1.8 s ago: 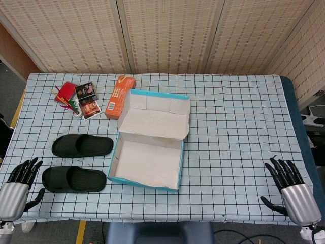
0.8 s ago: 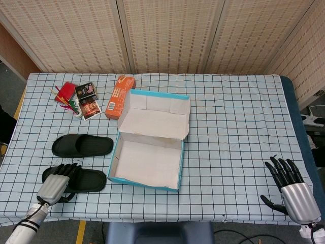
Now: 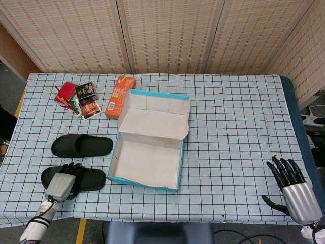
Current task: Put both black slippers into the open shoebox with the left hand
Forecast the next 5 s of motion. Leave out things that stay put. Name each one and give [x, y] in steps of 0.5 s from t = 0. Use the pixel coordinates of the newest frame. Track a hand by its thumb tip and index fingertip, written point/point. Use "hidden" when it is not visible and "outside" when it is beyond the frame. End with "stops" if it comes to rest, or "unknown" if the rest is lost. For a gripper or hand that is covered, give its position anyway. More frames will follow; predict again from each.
black slipper: [73, 178] [67, 169] [68, 157] [122, 155] [152, 159] [154, 157] [148, 152] [143, 148] [143, 148] [147, 152] [150, 154]
open turquoise shoebox: [149, 140] [149, 140] [149, 140] [149, 140] [149, 140] [149, 140] [149, 138] [145, 135] [144, 134] [149, 139] [152, 141]
left robot hand: [77, 192]/[84, 167] [72, 183]/[74, 160] [72, 172]/[71, 150] [119, 169]/[127, 148] [148, 169]/[158, 148] [151, 168]/[159, 146] [146, 164]/[155, 142] [142, 161]/[151, 139] [142, 161]/[152, 139] [147, 164]/[159, 140] [152, 166]/[166, 141]

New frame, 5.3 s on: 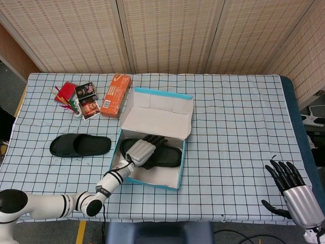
black slipper: [80, 145] [80, 145] [80, 145] [80, 145] [80, 145] [80, 144] [74, 135] [74, 127] [105, 144] [130, 154] [142, 159]
left robot hand: [153, 166]/[167, 140] [137, 154]/[154, 123] [100, 153]/[110, 123] [86, 157]/[93, 131] [79, 158]/[86, 132] [76, 156]/[82, 133] [69, 149]/[75, 127] [68, 143]/[73, 120] [100, 157]/[106, 140] [126, 165]/[133, 152] [134, 175]/[141, 163]
right robot hand: [262, 201]/[266, 166] [262, 201]/[265, 167] [260, 203]/[263, 168] [258, 203]/[261, 168] [259, 202]/[261, 168] [260, 202]/[262, 167] [259, 202]/[262, 167] [258, 202]/[259, 168] [256, 203]/[257, 169] stops

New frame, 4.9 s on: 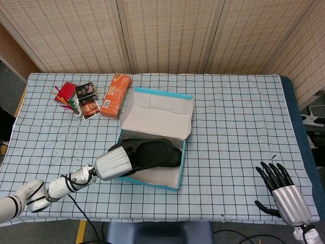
black slipper: [140, 157] [149, 169] [149, 171] [147, 166] [144, 161] [138, 162] [135, 164] [137, 166] [139, 167] [139, 167] [137, 169]
left robot hand: [132, 172]/[139, 160] [140, 185]/[148, 175] [141, 185]/[150, 177] [140, 177]/[149, 169] [134, 173]/[144, 162] [130, 173]/[140, 160] [131, 176]/[141, 162] [133, 176]/[144, 163] [131, 175]/[147, 157] [123, 171]/[142, 154] [118, 172]/[134, 156]

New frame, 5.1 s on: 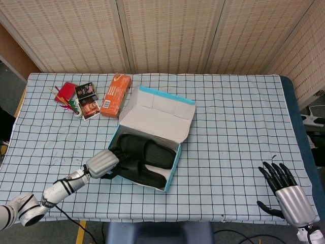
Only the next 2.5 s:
open turquoise shoebox: [150, 138] [152, 140] [154, 141] [154, 141] [155, 141] [158, 140]
left robot hand: [117, 173]/[132, 157] [115, 170]/[129, 156] [116, 171]/[130, 153] [113, 177]/[130, 163] [113, 182]/[129, 169] [112, 179]/[126, 164]

